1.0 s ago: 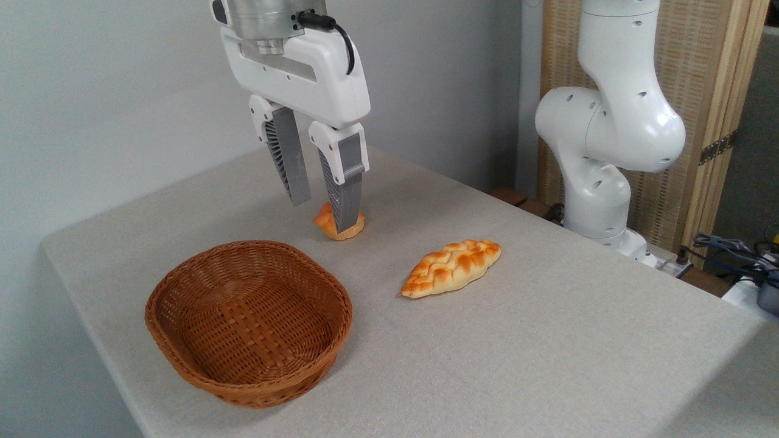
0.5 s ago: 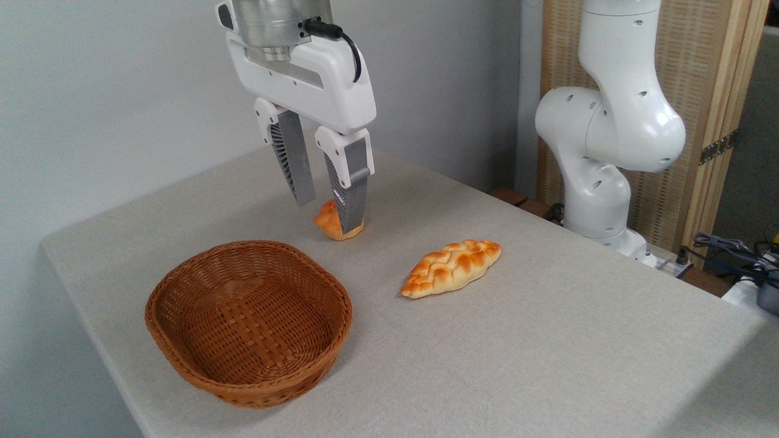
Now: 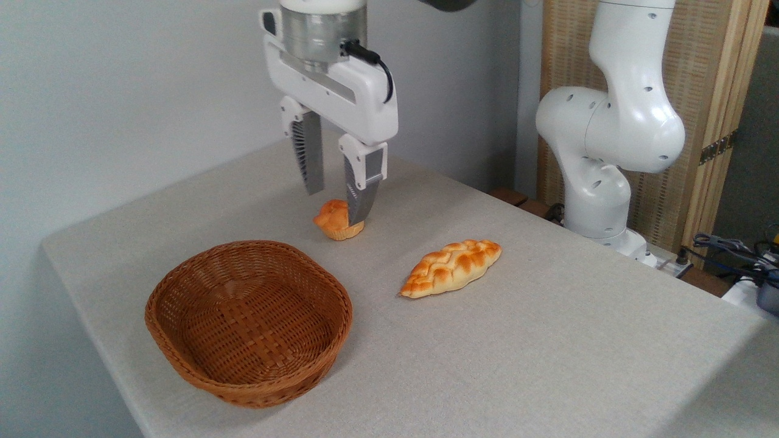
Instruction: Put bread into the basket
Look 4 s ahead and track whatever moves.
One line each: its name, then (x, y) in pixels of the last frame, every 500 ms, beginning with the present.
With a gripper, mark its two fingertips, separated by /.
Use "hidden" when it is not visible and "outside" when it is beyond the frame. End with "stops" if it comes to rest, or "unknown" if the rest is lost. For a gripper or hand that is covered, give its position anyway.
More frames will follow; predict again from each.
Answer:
round bread roll: (340, 219) (340, 219) (340, 219) (328, 214) (300, 198) (264, 224) (236, 281) (225, 304) (225, 304)
robot gripper: (315, 192)/(357, 224) (332, 180)/(358, 212) (330, 196)/(344, 225) (320, 200)/(331, 223) (293, 188)/(302, 203) (260, 211)/(268, 224) (232, 265)/(238, 280) (245, 256)/(262, 276) (285, 206)/(321, 234)

